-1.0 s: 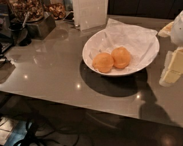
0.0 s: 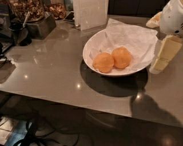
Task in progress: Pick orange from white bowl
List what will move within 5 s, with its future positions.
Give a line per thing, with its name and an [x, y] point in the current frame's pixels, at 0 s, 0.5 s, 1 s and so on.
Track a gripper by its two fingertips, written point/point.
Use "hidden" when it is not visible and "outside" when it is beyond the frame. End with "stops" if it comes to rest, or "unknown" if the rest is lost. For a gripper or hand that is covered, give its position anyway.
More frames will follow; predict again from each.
robot gripper: [147, 25]/[154, 72] [138, 21]/[144, 63] [138, 19]/[143, 59] [134, 20]/[138, 54] [132, 22]/[136, 55] [130, 25]/[134, 58] [126, 33]/[130, 60] [121, 39]/[125, 64] [118, 42]/[123, 66] [117, 44]/[122, 67] [116, 47]/[120, 67]

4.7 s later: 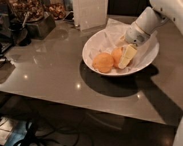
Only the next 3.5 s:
orange: [121, 58] [121, 58] [121, 58] [121, 58] [122, 57] [124, 51] [126, 39] [130, 40]
robot gripper: [116, 45]/[121, 67] [115, 48]/[119, 66] [115, 50]/[117, 65] [115, 50]/[117, 65] [116, 48]/[118, 64] [118, 43]/[121, 59] [119, 30]/[122, 48] [124, 29]/[126, 48]

